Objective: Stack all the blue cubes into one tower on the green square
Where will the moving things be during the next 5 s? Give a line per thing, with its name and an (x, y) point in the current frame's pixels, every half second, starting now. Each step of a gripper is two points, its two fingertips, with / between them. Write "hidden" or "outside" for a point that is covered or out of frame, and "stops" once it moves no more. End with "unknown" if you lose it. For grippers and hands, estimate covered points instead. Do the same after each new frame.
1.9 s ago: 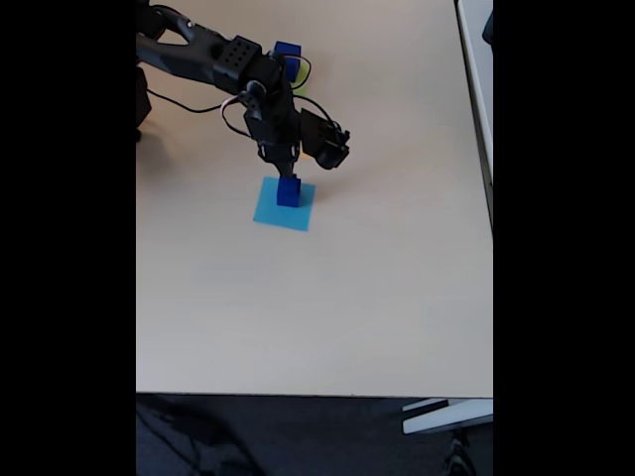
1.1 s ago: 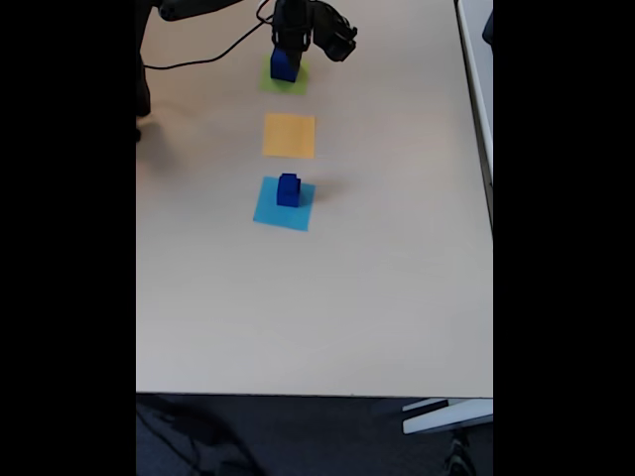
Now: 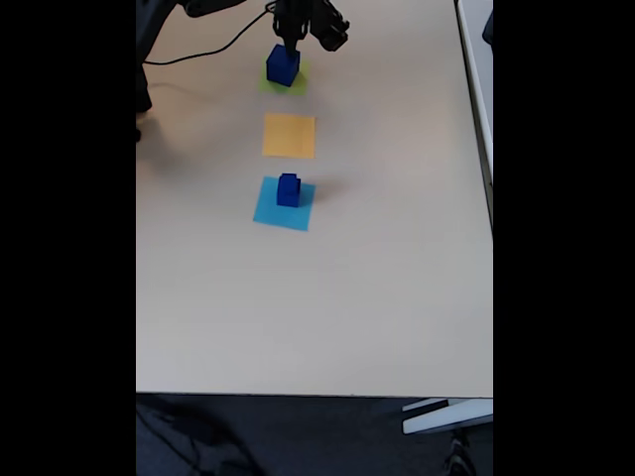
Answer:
gripper: (293, 54)/(293, 56) (300, 41)/(299, 43) (293, 47)/(292, 49) (287, 53)/(286, 55) (287, 54)/(284, 58) (292, 53)/(287, 65) (298, 57)/(298, 57) (297, 74)/(297, 74) (291, 80)/(291, 80) stops

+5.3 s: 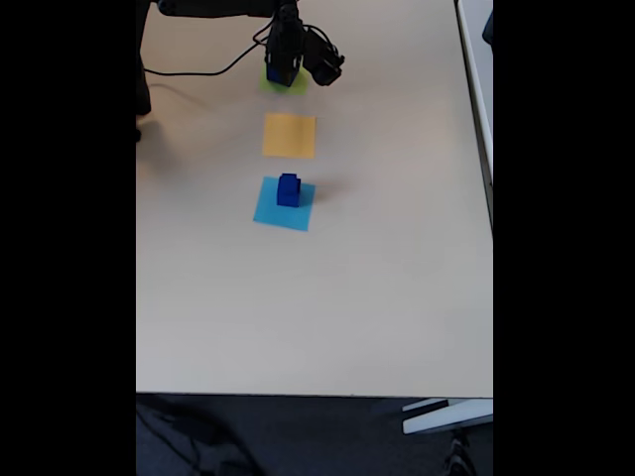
gripper: (290, 83)/(289, 83) (290, 82)/(289, 82) (288, 81)/(288, 81) (286, 79)/(286, 79) (290, 73)/(290, 73) (291, 73)/(291, 74) (293, 73)/(293, 74) (294, 72)/(294, 72) (301, 80)/(301, 80) (318, 99)/(318, 99) (310, 141)/(312, 157)

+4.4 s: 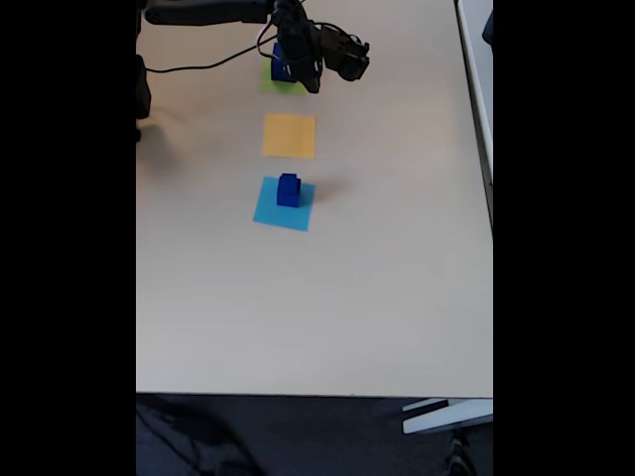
small blue cube: (289, 182) (289, 182) (289, 182) (289, 182) (289, 182) (289, 179) (289, 169) (290, 160) (290, 130) stops
gripper: (319, 90)/(319, 90) (311, 139)/(312, 152) (310, 136)/(309, 165) (296, 158)/(294, 186) (295, 171)/(294, 197) (294, 175)/(293, 189) (293, 178)/(293, 185) (293, 155)/(293, 162) (293, 122)/(293, 129) stops

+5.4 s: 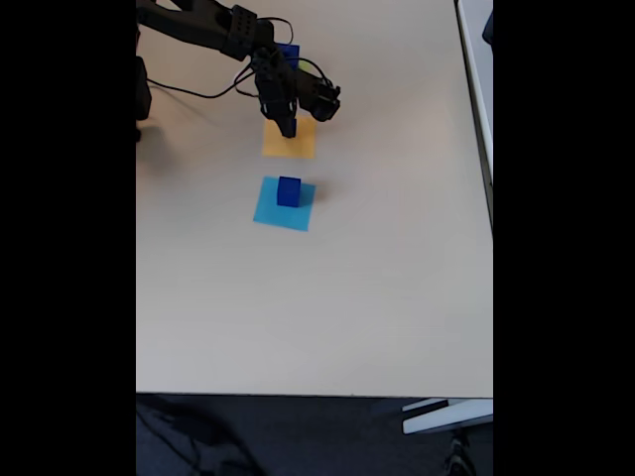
gripper: (292, 125)/(292, 132) (294, 127)/(293, 138) (315, 104)/(318, 134) (331, 52)/(329, 80) (311, 36)/(308, 62) (306, 30)/(304, 55) (294, 32)/(290, 56) (291, 44)/(288, 64) (290, 47)/(287, 64) stops

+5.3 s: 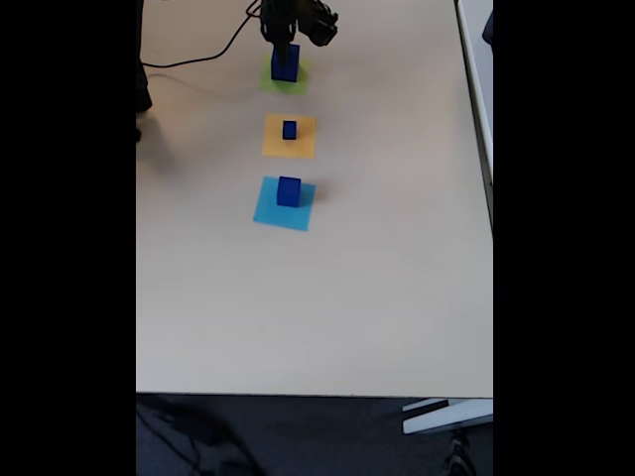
gripper: (289, 52)/(287, 66) (289, 52)/(288, 59) (292, 48)/(291, 51) (299, 60)/(299, 62) (305, 87)/(305, 89) (302, 98)/(302, 100) (299, 110)/(299, 112) (295, 116)/(295, 118) (293, 118)/(293, 121) stops

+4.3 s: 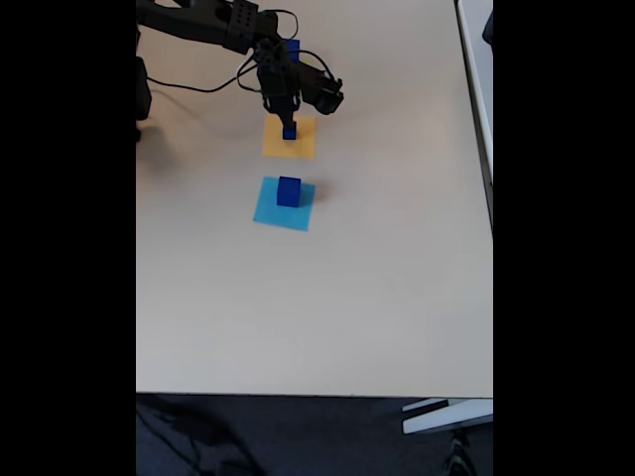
gripper: (292, 120)/(292, 123) (293, 122)/(293, 124) (294, 120)/(294, 122) (294, 117)/(294, 120) (294, 117)/(294, 120) (294, 119)/(294, 121) (295, 120)/(295, 132) (324, 85)/(327, 102) (315, 12)/(315, 12) (300, 17)/(300, 17) (301, 24)/(301, 24)

